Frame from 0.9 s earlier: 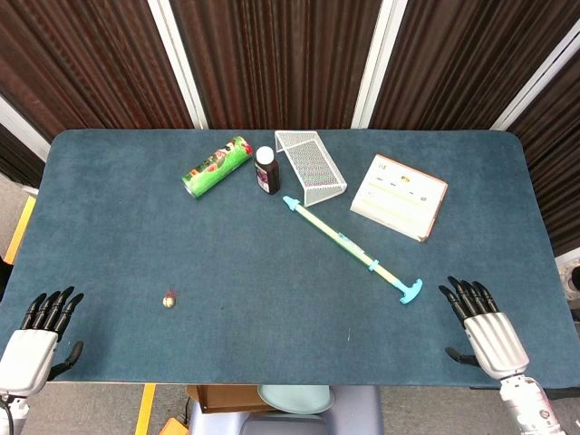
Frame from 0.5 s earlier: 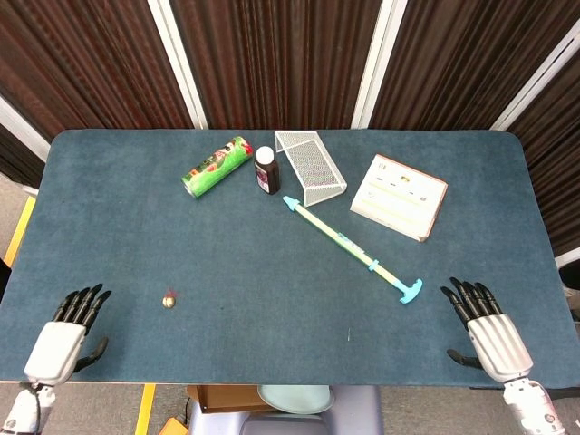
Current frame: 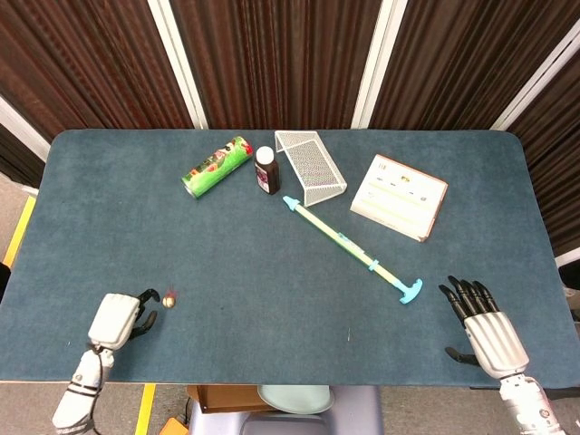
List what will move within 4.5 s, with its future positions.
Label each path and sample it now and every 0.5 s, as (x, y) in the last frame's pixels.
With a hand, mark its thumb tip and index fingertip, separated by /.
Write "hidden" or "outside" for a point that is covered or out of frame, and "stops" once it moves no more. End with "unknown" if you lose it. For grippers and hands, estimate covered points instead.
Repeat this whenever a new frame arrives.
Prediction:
small gold bell with red string: (169, 300) (169, 300) (169, 300) (169, 299) (169, 298) (167, 296) (159, 290) (169, 295) stops
left robot hand: (155, 312)/(159, 300) (163, 303)/(166, 295) (166, 301)/(169, 294) (166, 302)/(168, 295) (165, 301)/(167, 294) (164, 300)/(166, 293) (158, 295)/(160, 288) (165, 297)/(167, 291) (167, 298)/(168, 292) (163, 304)/(169, 271)

